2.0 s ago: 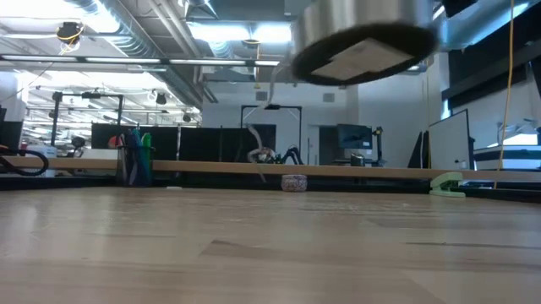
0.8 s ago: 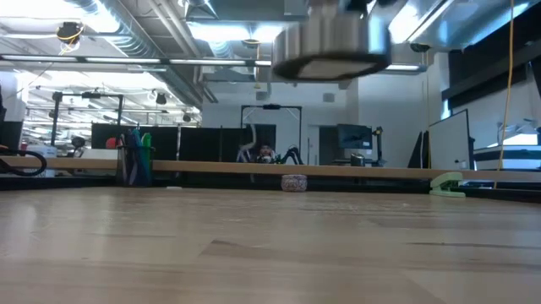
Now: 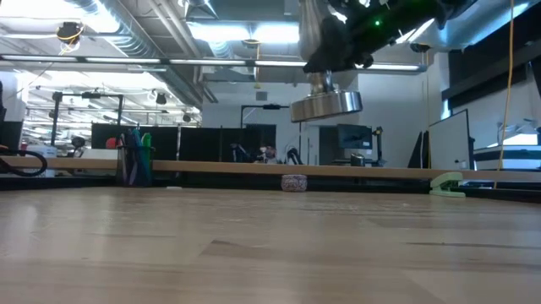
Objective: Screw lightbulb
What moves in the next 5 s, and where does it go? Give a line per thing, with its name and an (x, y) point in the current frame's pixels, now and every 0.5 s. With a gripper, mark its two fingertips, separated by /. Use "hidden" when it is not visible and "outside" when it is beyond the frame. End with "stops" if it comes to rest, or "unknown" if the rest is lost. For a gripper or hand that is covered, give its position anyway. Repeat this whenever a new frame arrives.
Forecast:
brushed metal table lamp: (321, 69) (321, 71) (317, 66) (372, 54) (427, 42) (346, 57) (314, 69) (314, 70) (319, 65) (328, 56) (444, 35)
robot's right gripper: (303, 70)/(310, 72) (304, 72)/(311, 75) (300, 32)/(299, 43) outside outside outside (297, 67)/(302, 70) (298, 72)/(304, 75) (297, 72)/(304, 75) (308, 15)/(303, 28) outside

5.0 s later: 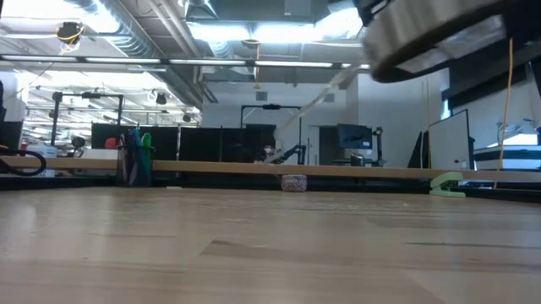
brushed metal table lamp: (444, 35) (366, 25) (330, 52) (325, 76) (325, 78) (323, 73) (334, 52) (345, 30) (348, 21) (329, 70) (309, 120)
robot's right gripper: outside outside (311, 37)/(316, 41) (309, 81)/(316, 82) (311, 84)/(318, 84) (307, 78)/(314, 78) (305, 77)/(312, 77) (312, 6)/(305, 19) outside (321, 22)/(313, 34) (293, 117)/(294, 121)

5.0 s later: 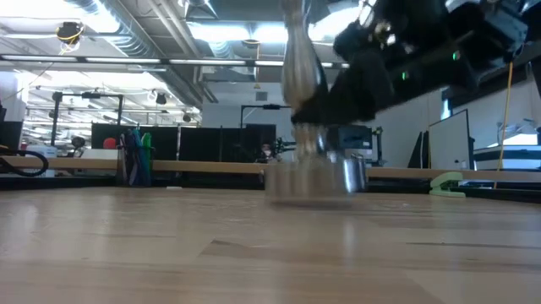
brushed metal table lamp: (309, 120) (305, 120) (300, 121) (300, 121) (300, 119) (300, 118) (300, 119) (301, 116) (289, 110) (280, 107) (288, 105)
robot's left gripper: outside (237, 41)/(242, 24) (242, 62)/(251, 40) (290, 70)/(307, 48) (313, 66)/(326, 51) (312, 66)/(320, 59) (313, 64)/(321, 56) (319, 36)/(327, 26) outside (326, 4)/outside (307, 28)/(315, 19)
robot's right gripper: (293, 117)/(294, 121) (282, 131)/(284, 135) (298, 112)/(298, 122) (355, 23)/(346, 51) outside/(343, 15) outside outside outside outside outside outside

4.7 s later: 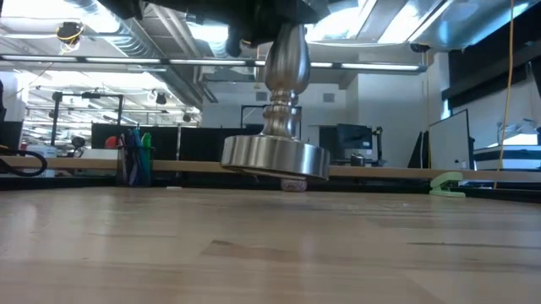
brushed metal table lamp: (280, 106) (293, 104) (271, 99) (264, 101) (263, 102) (250, 99) (237, 96) (240, 98) (242, 100) (237, 94) (225, 83)
robot's left gripper: (310, 25)/(318, 15) (308, 24)/(317, 14) outside outside (295, 34)/(304, 26) (295, 32)/(304, 24) outside outside (283, 25)/(292, 18) (278, 25)/(288, 18) outside

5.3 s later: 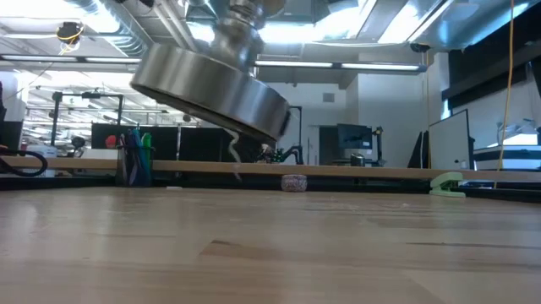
brushed metal table lamp: (218, 76) (219, 88) (220, 99) (220, 101) (222, 101) (216, 91) (224, 87) (236, 95) (228, 99) (218, 100) (196, 86)
robot's left gripper: outside outside (267, 33)/(277, 27) (259, 33)/(269, 28) (261, 32)/(272, 27) (289, 6)/outside outside (290, 13)/(297, 3) (266, 33)/(275, 27) (269, 30)/(278, 24) outside

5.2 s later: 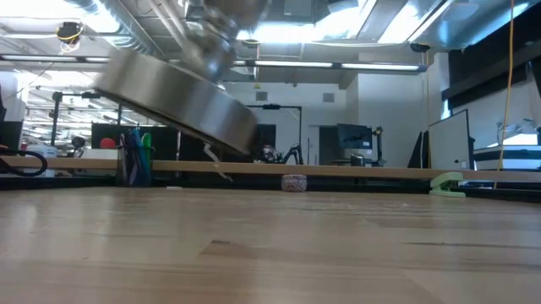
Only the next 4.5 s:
brushed metal table lamp: (188, 81) (211, 105) (210, 104) (206, 98) (202, 95) (201, 96) (201, 97) (202, 98) (192, 90) (135, 49)
robot's left gripper: outside (275, 31)/(281, 23) (261, 39)/(269, 32) (263, 36)/(270, 30) outside outside (250, 36)/(257, 31) (248, 35)/(256, 30) (252, 25)/(260, 19) outside

